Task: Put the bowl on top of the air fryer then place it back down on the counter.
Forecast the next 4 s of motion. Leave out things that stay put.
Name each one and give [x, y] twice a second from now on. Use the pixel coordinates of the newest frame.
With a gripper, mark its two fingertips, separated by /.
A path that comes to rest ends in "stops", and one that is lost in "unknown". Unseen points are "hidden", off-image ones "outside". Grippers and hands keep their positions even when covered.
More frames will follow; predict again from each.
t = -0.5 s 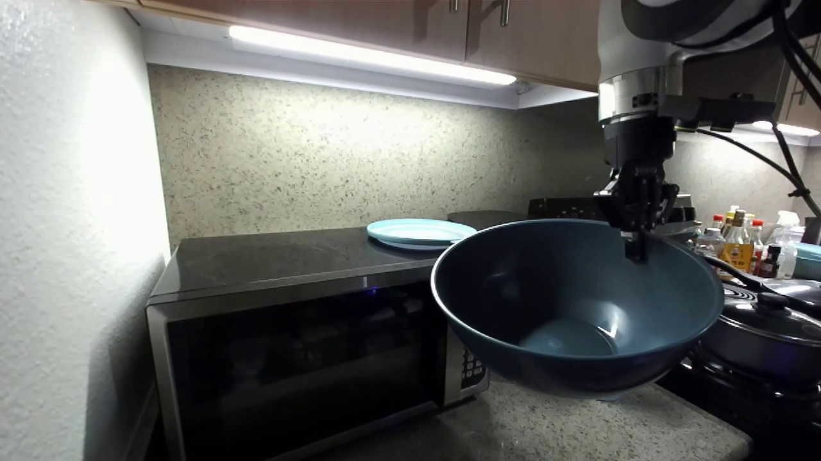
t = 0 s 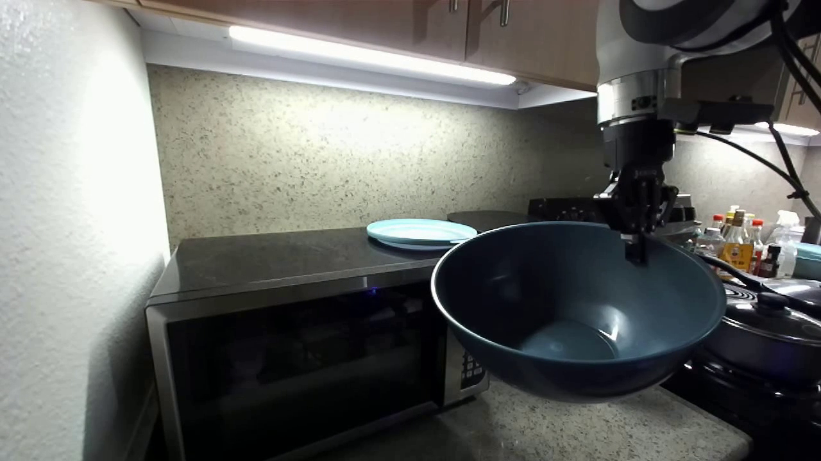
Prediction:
large dark blue bowl: [579, 311] [602, 383] [619, 446] [594, 451] [569, 455] [547, 457] [539, 450] [532, 456] [531, 458]
gripper: [640, 261]/[637, 262] [651, 326]/[648, 328] [657, 353]/[655, 355] [619, 372]/[617, 374] [593, 395]/[592, 397] [583, 406]/[582, 408] [561, 389]/[560, 392] [554, 384]/[549, 398] [554, 370]/[542, 401]

